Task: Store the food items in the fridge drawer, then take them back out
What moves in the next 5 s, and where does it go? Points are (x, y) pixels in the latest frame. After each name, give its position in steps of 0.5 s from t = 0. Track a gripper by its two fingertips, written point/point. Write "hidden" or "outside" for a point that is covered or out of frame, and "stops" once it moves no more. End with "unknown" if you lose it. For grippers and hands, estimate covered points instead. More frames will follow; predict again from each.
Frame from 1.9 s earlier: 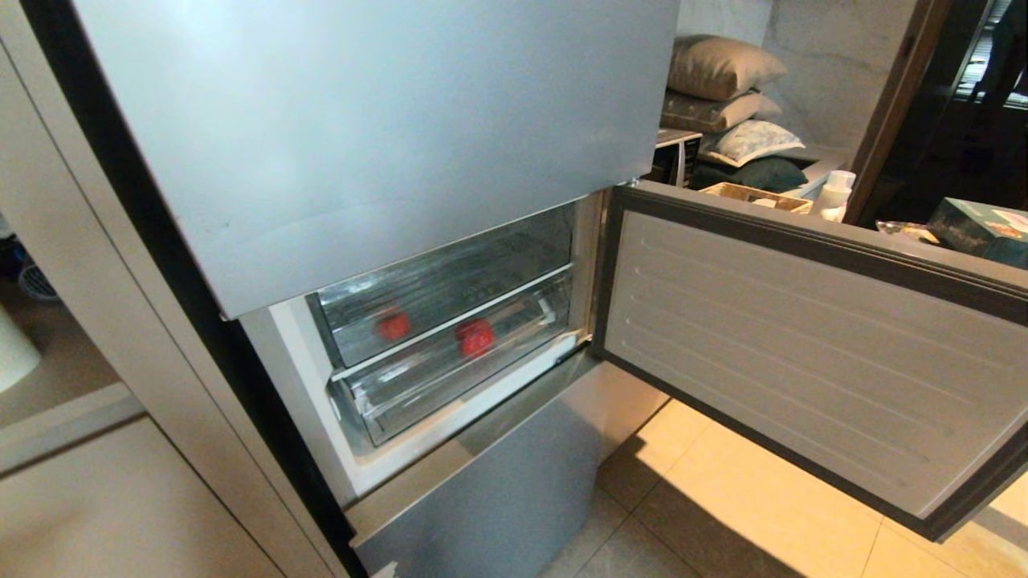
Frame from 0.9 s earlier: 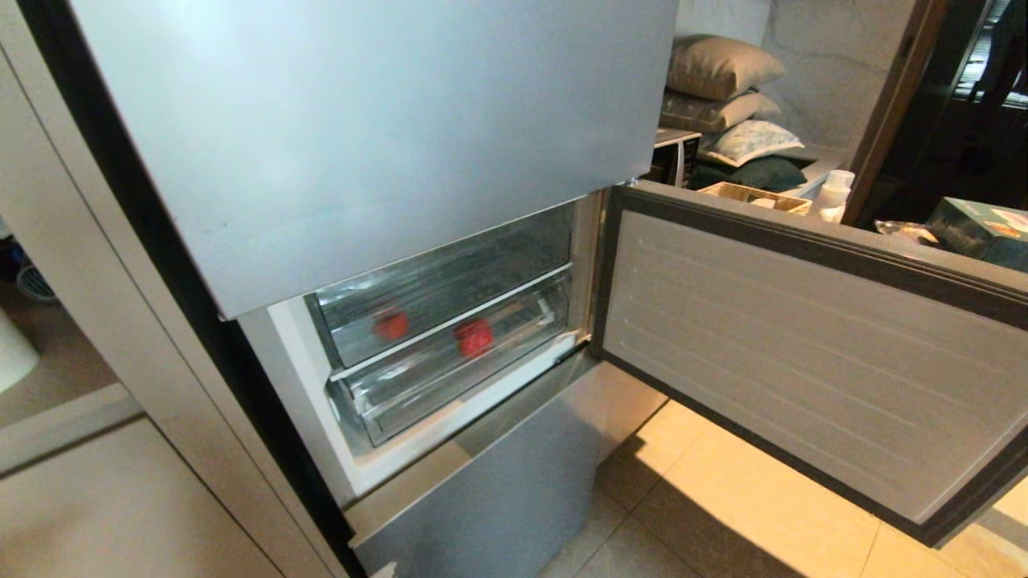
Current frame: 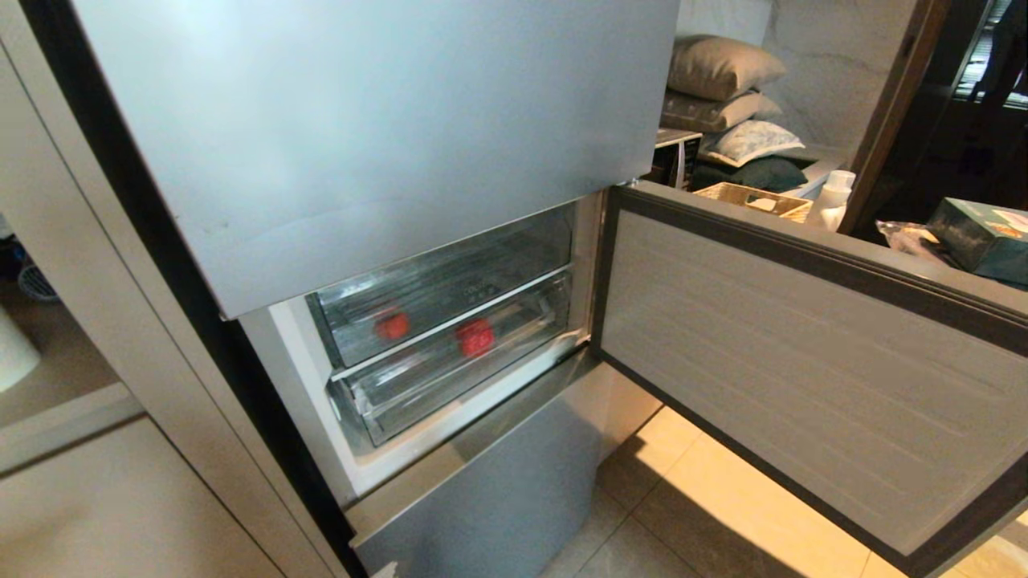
silver fridge compartment door with white tape: (830, 363) (830, 363) (830, 367) (829, 378) (827, 395) (824, 408) (820, 414) (819, 416) (813, 421) (758, 437) (593, 427)
robot's right gripper: outside outside outside (1003, 332)/(1004, 333) outside outside outside (937, 334)/(938, 335) (816, 305)/(817, 306) (737, 304)/(738, 304) (655, 334)/(656, 335)

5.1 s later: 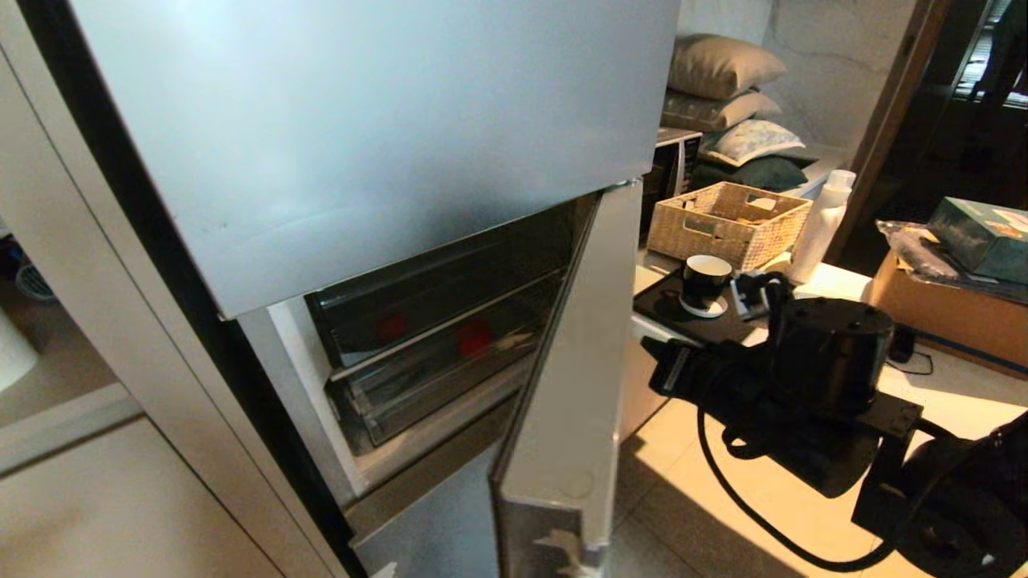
silver fridge compartment door with white tape: (570, 425) (501, 380) (450, 347) (450, 347) (450, 347) (450, 347) (450, 347) (450, 347) (450, 347) (455, 353) (460, 360)
robot's right gripper: (641, 338)/(642, 338) (541, 287)/(542, 287) (500, 265)/(502, 266) (597, 276)/(599, 276) (984, 429)/(986, 429) outside outside stops

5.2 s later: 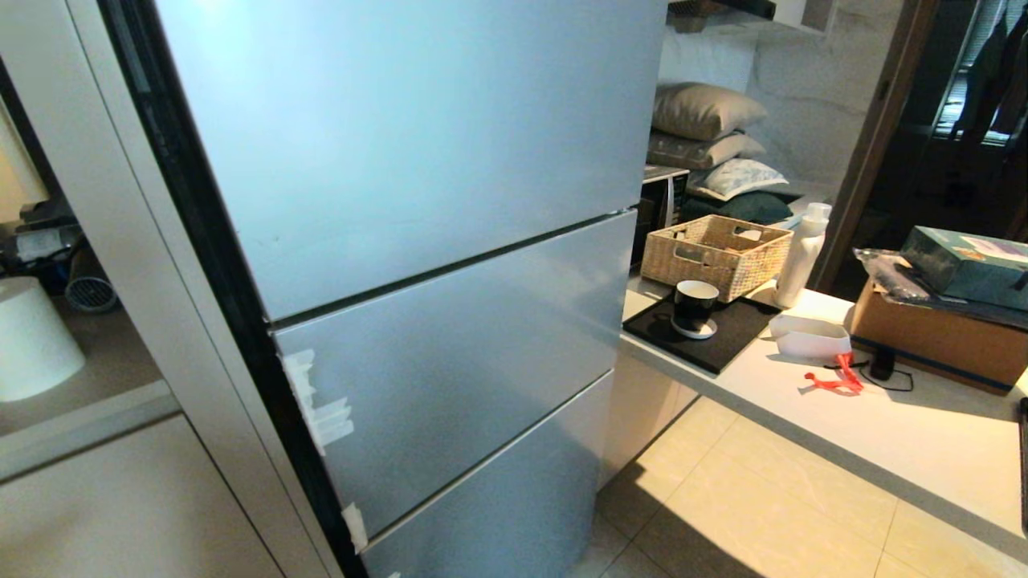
silver fridge compartment door with white tape: (463, 363) (463, 363) (463, 363) (463, 363) (463, 363) (463, 363) (463, 363) (465, 366) (470, 373) (475, 381) (480, 389)
robot's left gripper: outside outside (38, 463)/(41, 463) (177, 361)/(179, 359) (219, 320)/(221, 318) (247, 332)/(249, 330) (270, 357)/(272, 356) (287, 370)/(289, 368) (298, 383)/(300, 382) (312, 402)/(314, 401) (303, 452)/(305, 451)

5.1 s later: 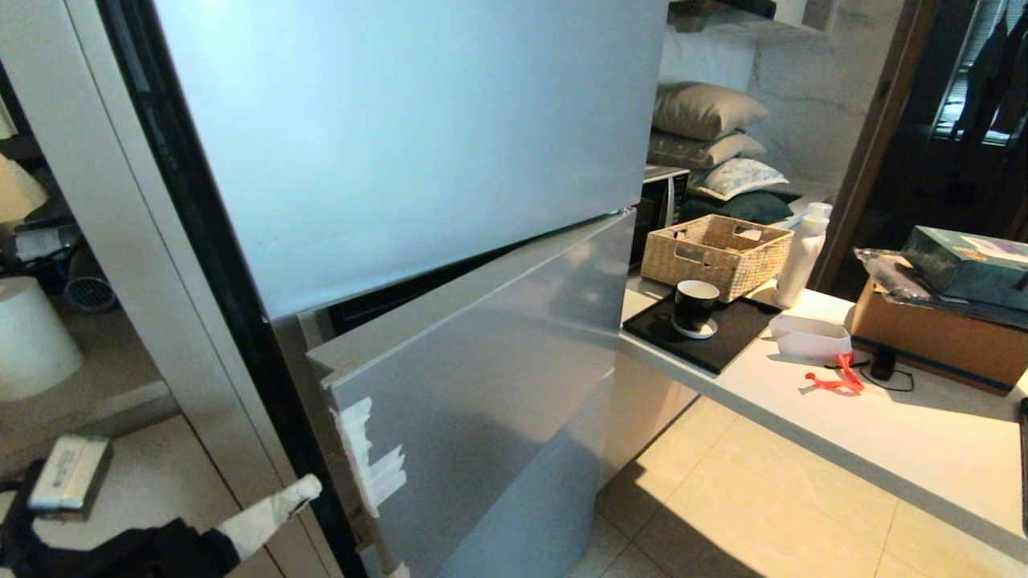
silver fridge compartment door with white tape: (480, 390) (468, 372) (463, 363) (463, 363) (463, 363) (463, 363) (463, 363) (463, 363) (463, 363) (464, 365) (475, 379)
robot's left gripper: (298, 457)/(299, 456) (207, 323)/(208, 320) (157, 309)/(159, 307) (215, 340)/(216, 337) (249, 361)/(250, 359) (280, 397)/(282, 395) (291, 398)/(292, 396) (259, 385)/(260, 383) (261, 369)/(262, 366) (287, 377)/(289, 375) (321, 402)/(323, 400)

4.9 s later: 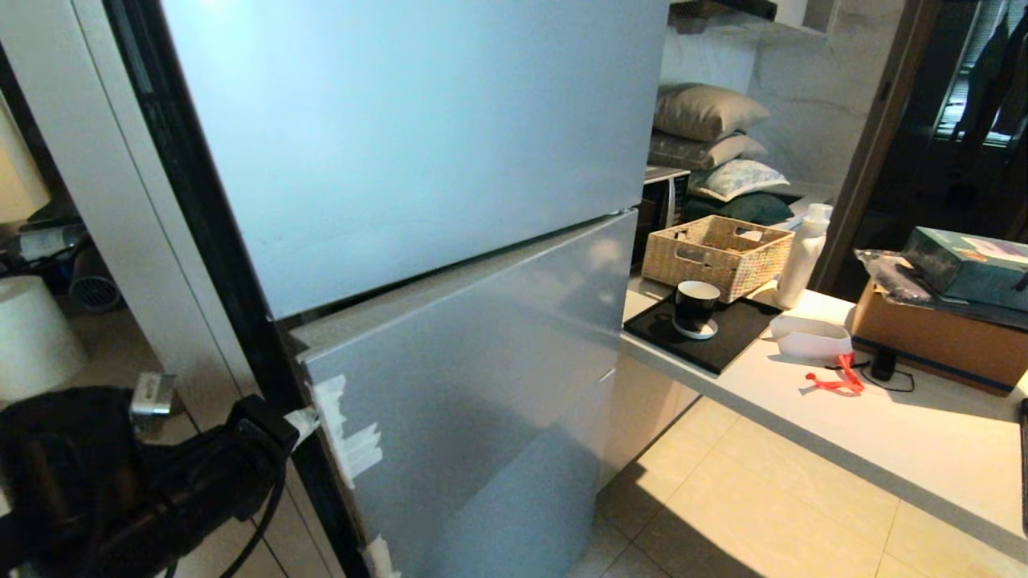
silver fridge compartment door with white tape: (472, 376) (492, 398) (617, 435) (764, 434) (817, 407) (818, 385) (819, 370) (822, 373) (845, 383) (943, 427) (1026, 483)
robot's left gripper: (316, 398)/(317, 396) (356, 445)/(357, 443) (345, 504)/(346, 503) (233, 510)/(236, 511) outside outside outside outside stops

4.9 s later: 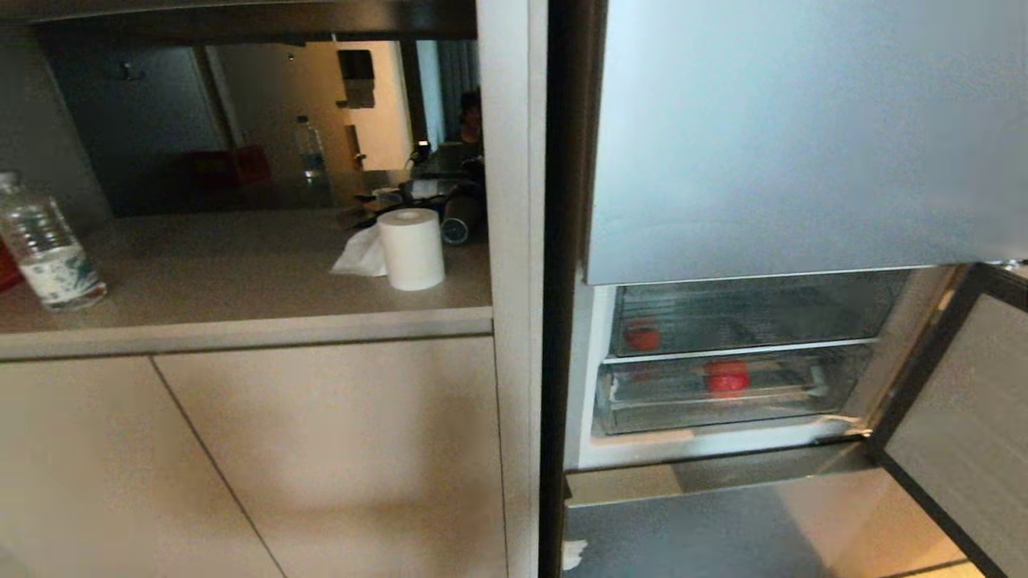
silver fridge compartment door with white tape: (1026, 466) (1026, 552) (1026, 546) (1026, 495) (1026, 484) (1026, 464) (1026, 454) stops
robot's right gripper: outside outside outside outside outside outside outside outside (801, 420)/(855, 412) (714, 347)/(778, 345) (686, 338)/(749, 339)

